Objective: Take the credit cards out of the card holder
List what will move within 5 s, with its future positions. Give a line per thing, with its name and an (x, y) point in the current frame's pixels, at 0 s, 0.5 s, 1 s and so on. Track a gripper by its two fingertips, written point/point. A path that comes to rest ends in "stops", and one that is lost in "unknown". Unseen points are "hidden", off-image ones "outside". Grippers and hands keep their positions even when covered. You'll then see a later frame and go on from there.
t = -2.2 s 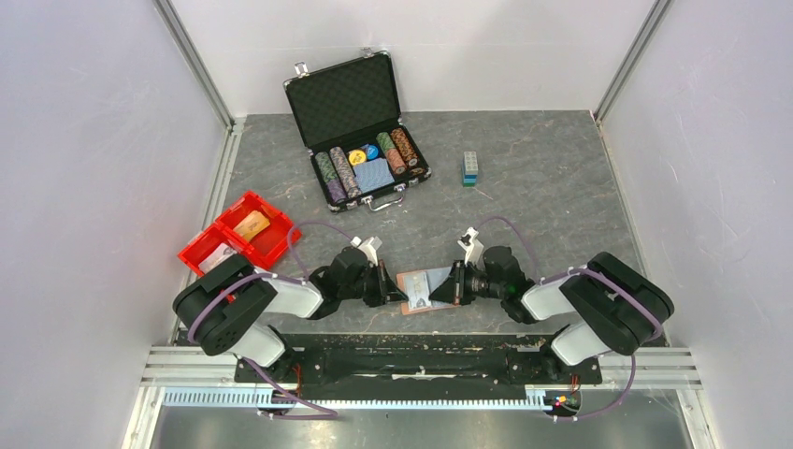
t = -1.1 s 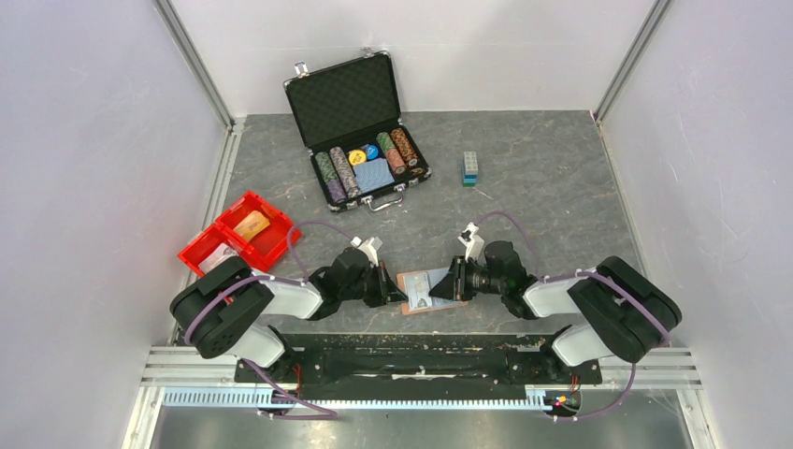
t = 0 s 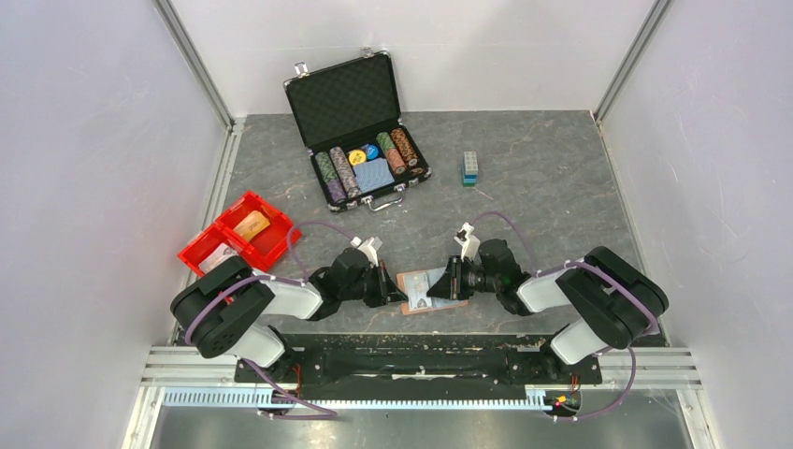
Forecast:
white credit card: (420, 290) (420, 290) (430, 288) (442, 285) (440, 285) (433, 294) (429, 297) (426, 295) (420, 289) (339, 241) hidden
robot's left gripper: (407, 299)/(407, 299) (407, 299)/(407, 299) (407, 299)/(407, 299) (399, 304)/(406, 302) (409, 270)/(420, 271) (414, 270)/(425, 275) (414, 283)/(422, 288) (418, 287)/(424, 291) (420, 285)/(420, 285) (342, 223)/(342, 223) (246, 223)/(246, 223)
robot's right gripper: (427, 293)/(429, 292) (430, 292)/(430, 292) (440, 291)/(440, 291) (456, 288)/(456, 288) (451, 286)/(451, 286) (446, 295)/(446, 295) (442, 298)/(442, 298) (440, 300)/(440, 300) (440, 299)/(441, 296) (439, 293)/(446, 277) (440, 295)/(449, 279)

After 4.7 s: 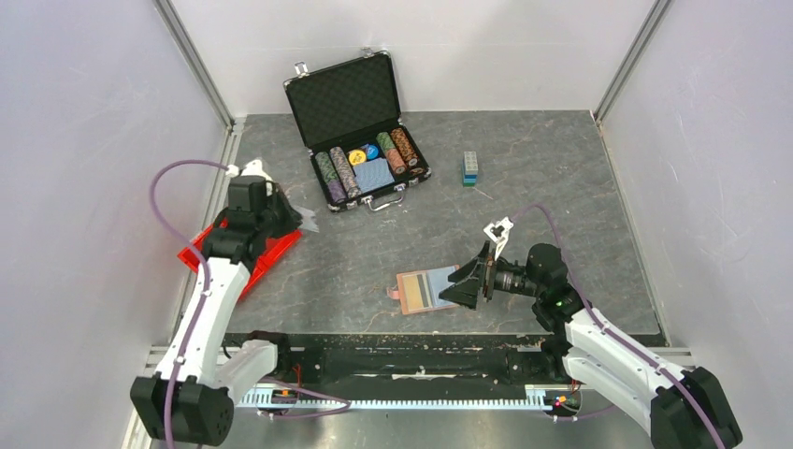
white credit card: (302, 220) hidden (221, 257) (220, 259) (219, 259) (219, 259) (219, 259) (219, 259) hidden hidden (218, 259)
robot's left gripper: (301, 216)/(301, 216) (223, 230)/(223, 230) (207, 240)/(207, 240) (215, 235)/(215, 235) (219, 237)/(219, 237) (214, 233)/(216, 231) (211, 237)/(214, 233) (206, 230)/(213, 224) (278, 210)/(285, 205) (364, 236)/(372, 235) (389, 286)/(400, 286)
robot's right gripper: (439, 294)/(447, 278) (440, 296)/(450, 280) (443, 306)/(454, 289) (446, 312)/(457, 295) (446, 312)/(457, 296) (446, 312)/(457, 296) (446, 311)/(458, 295) (445, 311)/(458, 295) (447, 294)/(466, 282) (455, 282)/(475, 276) (446, 293)/(467, 286)

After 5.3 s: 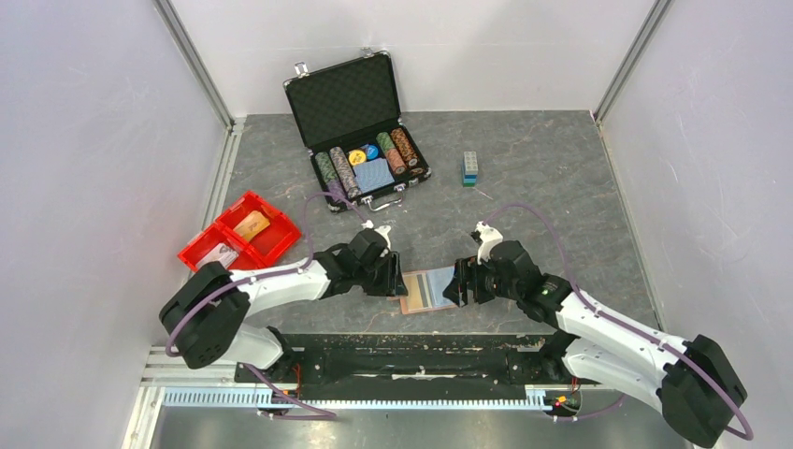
robot's left gripper: (396, 292)/(406, 292) (395, 290)/(406, 290) (383, 285)/(396, 286) (398, 299)/(400, 299) (408, 293)/(408, 293) (407, 297)/(407, 297) (405, 298)/(405, 298) (400, 304)/(400, 304) (394, 304)/(394, 304) (393, 300)/(393, 300) (395, 295)/(395, 295)
robot's right gripper: (444, 293)/(466, 285) (443, 293)/(465, 285) (441, 290)/(463, 283) (439, 291)/(461, 283) (427, 292)/(448, 282) (417, 302)/(438, 290) (422, 297)/(440, 288) (424, 292)/(444, 283) (440, 285)/(461, 277) (420, 289)/(440, 278) (412, 305)/(431, 293)

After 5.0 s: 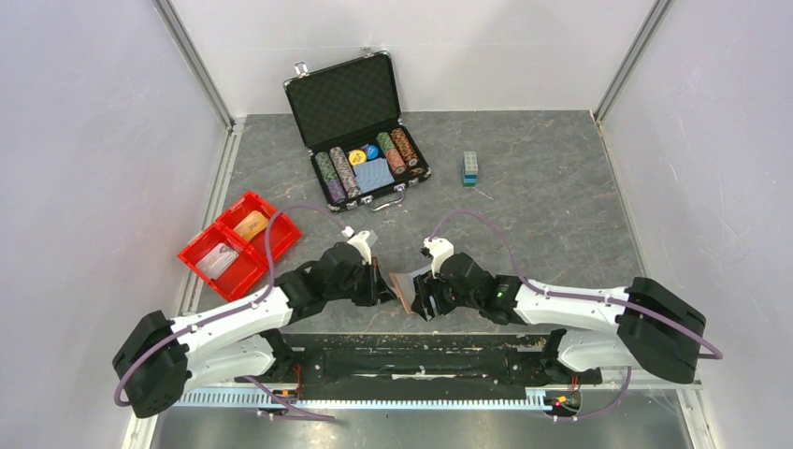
robot's left gripper: (395, 296)/(395, 296) (394, 298)/(394, 298) (398, 307)/(398, 307) (380, 308)/(380, 308) (372, 290)/(381, 289) (390, 292)/(397, 291) (394, 292)/(401, 291) (393, 293)/(400, 292) (395, 294)/(401, 293) (402, 295)/(408, 294) (407, 295)/(407, 295)
robot's right gripper: (413, 306)/(431, 294) (419, 297)/(435, 288) (429, 282)/(448, 273) (437, 276)/(455, 268) (425, 284)/(439, 276) (427, 288)/(432, 286) (428, 292)/(437, 289) (419, 287)/(426, 285) stops

